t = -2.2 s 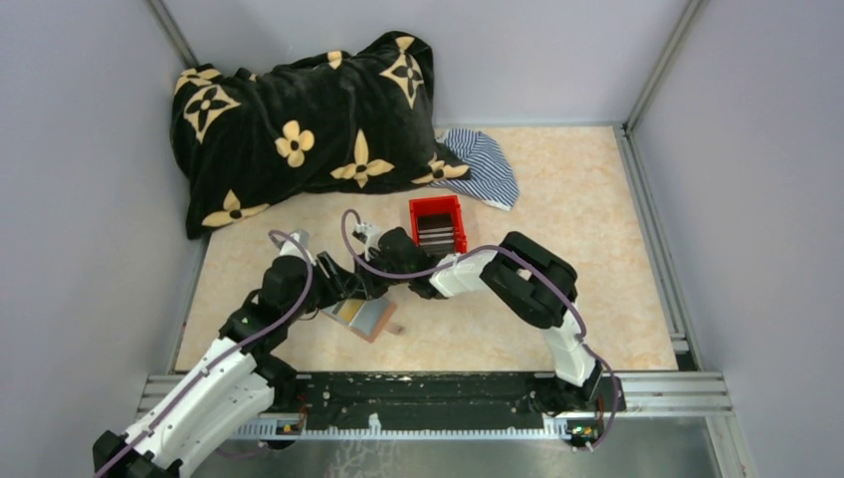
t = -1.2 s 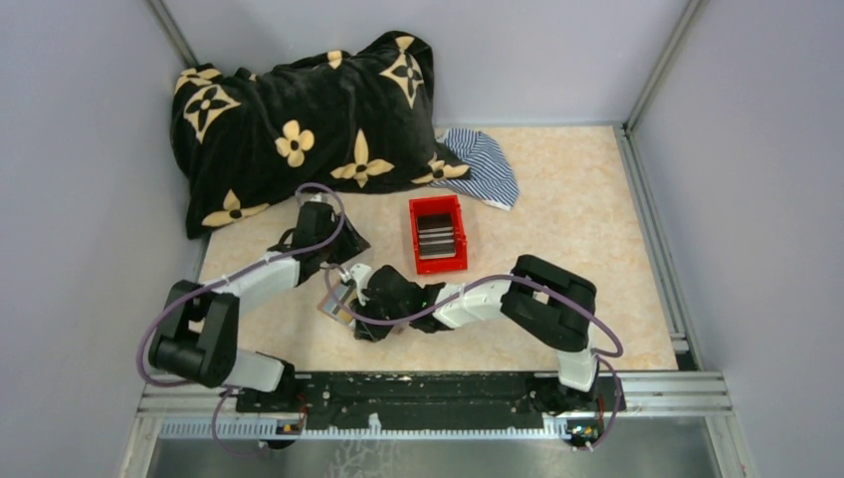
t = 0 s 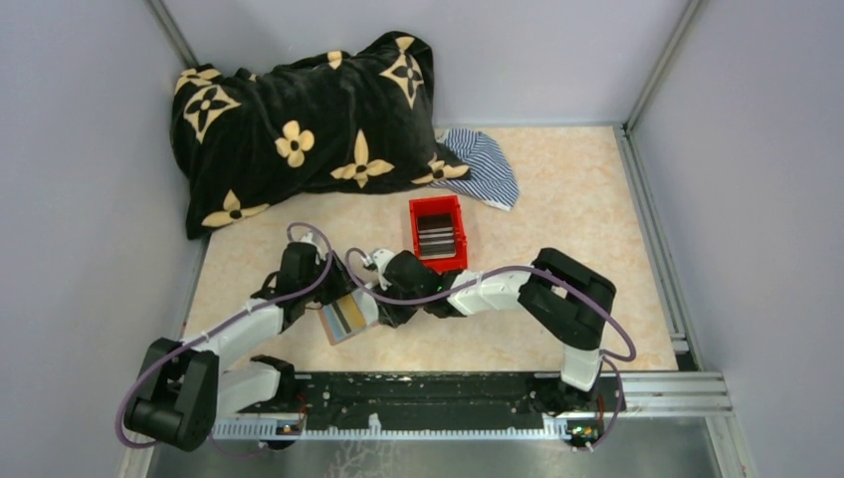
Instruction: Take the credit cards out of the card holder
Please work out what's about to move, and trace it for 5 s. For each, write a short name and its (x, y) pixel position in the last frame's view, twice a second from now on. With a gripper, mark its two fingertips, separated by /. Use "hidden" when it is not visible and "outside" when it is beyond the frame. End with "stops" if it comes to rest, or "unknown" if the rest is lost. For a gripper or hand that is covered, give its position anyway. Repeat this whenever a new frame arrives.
robot's left gripper: (351, 288)/(362, 281) (351, 258)/(361, 252) (347, 292)/(353, 285) (342, 304)/(348, 294) (337, 315)/(346, 304) (342, 316)/(350, 306) (345, 315)/(352, 305) (345, 314)/(353, 305) (346, 314)/(353, 303) (327, 288)/(338, 278) (328, 318)/(335, 312)
robot's right gripper: (381, 320)/(386, 315) (367, 323)/(375, 316) (360, 304)/(368, 300) (359, 313)/(366, 309) (356, 313)/(364, 309) (352, 315)/(360, 311) (356, 317)/(356, 317) (363, 316)/(363, 316) (360, 313)/(367, 310) (359, 313)/(365, 311) (354, 314)/(360, 312)

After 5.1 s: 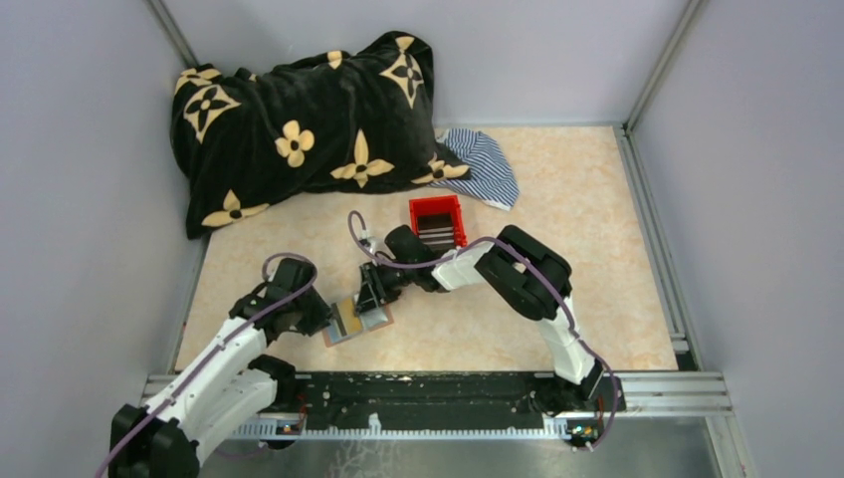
brown card holder with clear sleeves: (356, 316) (356, 316) (357, 315) (357, 314) (358, 313) (361, 309) (362, 307) (364, 305) stops
gold credit card: (347, 317) (348, 317) (348, 315) (348, 314) (355, 311) (370, 297) (384, 278) (403, 228) (433, 201) (445, 204) (442, 209)
robot's left gripper: (329, 322)/(336, 315) (331, 327)/(337, 321) (332, 325)/(338, 320) (333, 324)/(339, 319) (333, 324)/(340, 317) (335, 318)/(342, 312) (335, 317)/(342, 310) (335, 313)/(343, 307) (337, 309)/(344, 303) stops
robot's right gripper: (354, 315)/(359, 312) (353, 315)/(358, 313) (352, 311)/(355, 310) (353, 314)/(355, 313) (361, 310)/(361, 310) (376, 302)/(376, 302) (389, 274)/(389, 274) (406, 230)/(406, 230) (443, 193)/(443, 193) (446, 206)/(446, 206) (443, 220)/(443, 220)

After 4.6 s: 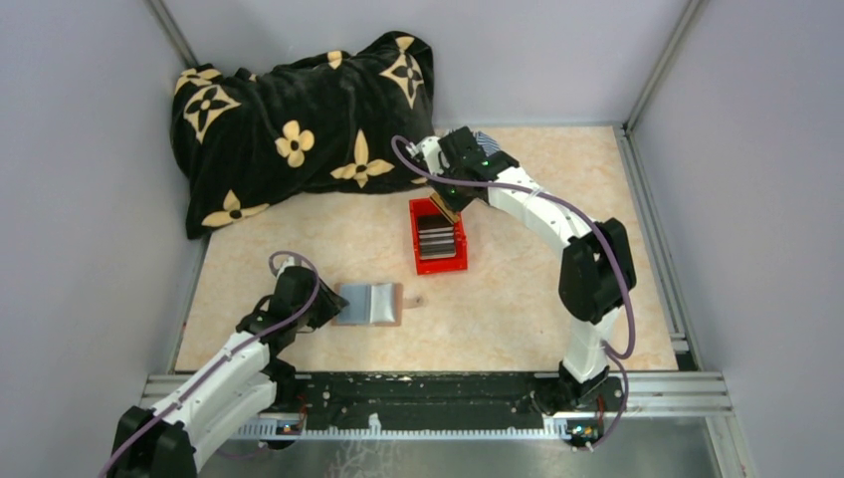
gold credit card: (446, 207) (440, 210) (436, 214) hidden hidden hidden hidden hidden (443, 226) stops
robot's left gripper: (338, 307)/(346, 302) (340, 306)/(347, 301) (340, 306)/(347, 301) (340, 306)/(347, 301) (342, 305)/(348, 300) (342, 304)/(349, 299) (342, 303)/(349, 299) (345, 260)/(362, 254) (396, 268)/(417, 267) (440, 237)/(461, 235) (424, 253)/(444, 249)
robot's right gripper: (447, 207)/(447, 207) (440, 219)/(440, 219) (441, 211)/(441, 211) (443, 220)/(443, 220) (445, 227)/(445, 227) (444, 225)/(447, 221) (434, 247)/(434, 247) (430, 254)/(430, 254) (446, 217)/(446, 217) (450, 196)/(450, 196) (447, 203)/(447, 203)

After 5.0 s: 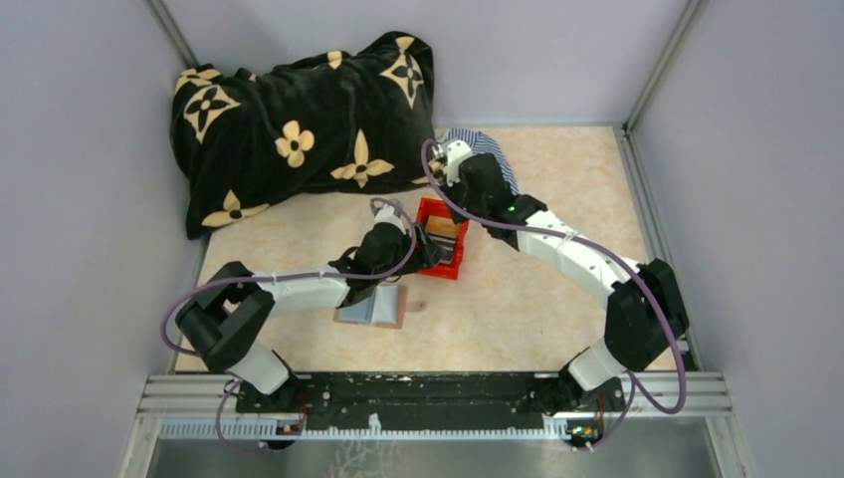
robot's left gripper: (423, 254)/(444, 249) (416, 252)/(435, 248) (406, 249)/(424, 247) (348, 244)/(375, 233) (334, 271)/(357, 255) (345, 289)/(367, 278) (344, 295)/(367, 285) (350, 299)/(371, 288) (339, 298)/(361, 287) (344, 303)/(365, 292) (353, 302)/(371, 292)
robot's right gripper: (447, 203)/(447, 203) (436, 225)/(436, 225) (428, 241)/(428, 241) (390, 247)/(390, 246) (381, 309)/(381, 309) (381, 314)/(381, 314) (374, 333)/(374, 333) (388, 323)/(388, 323) (379, 313)/(379, 313) stops

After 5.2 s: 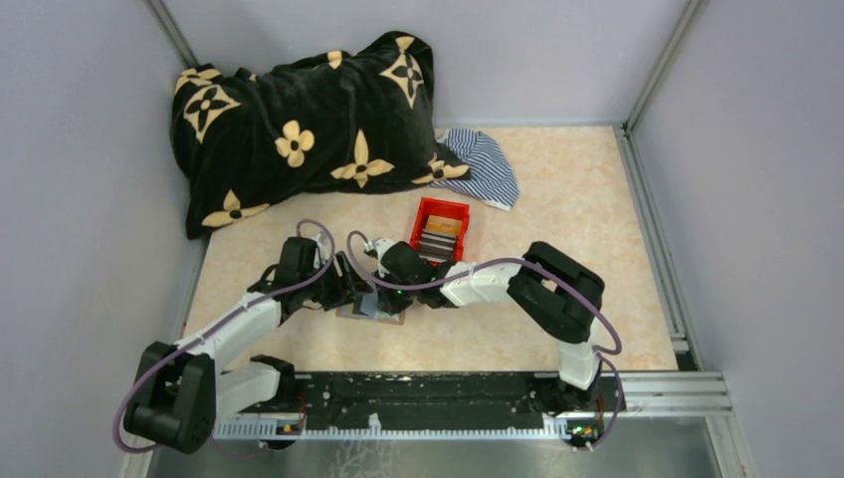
robot's left gripper: (356, 299)/(372, 289) (364, 301)/(379, 292) (386, 300)/(402, 293) (359, 274)/(378, 264) (352, 279)/(370, 267) (359, 279)/(376, 268) (362, 283)/(380, 273) (365, 279)/(381, 270) (360, 299)/(376, 291) (368, 303)/(384, 296) (382, 305)/(399, 300)
robot's right gripper: (379, 308)/(379, 308) (390, 294)/(390, 294) (400, 280)/(400, 280) (399, 277)/(399, 277) (368, 290)/(368, 290) (361, 301)/(361, 301) (379, 298)/(379, 298) (391, 297)/(391, 297) (394, 298)/(394, 298) (399, 304)/(399, 304) (399, 304)/(399, 304)

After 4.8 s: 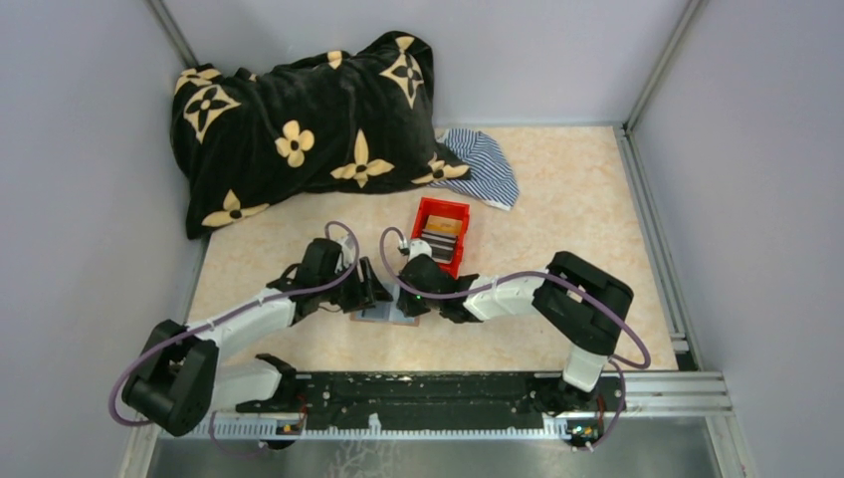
robot's left gripper: (375, 303)/(392, 298) (374, 296)/(392, 291) (365, 294)/(384, 289) (363, 297)/(382, 291) (370, 297)/(388, 291) (376, 297)/(393, 292) (388, 294)/(403, 289) (395, 297)/(408, 292) (415, 301)/(427, 297) (415, 305)/(430, 298) (420, 294)/(435, 286)
robot's right gripper: (399, 304)/(399, 304) (398, 304)/(398, 304) (398, 304)/(398, 304) (398, 304)/(398, 304) (397, 304)/(397, 304) (413, 302)/(413, 302) (415, 297)/(415, 297) (414, 295)/(414, 295) (427, 281)/(427, 281) (434, 281)/(434, 281) (430, 303)/(430, 303)

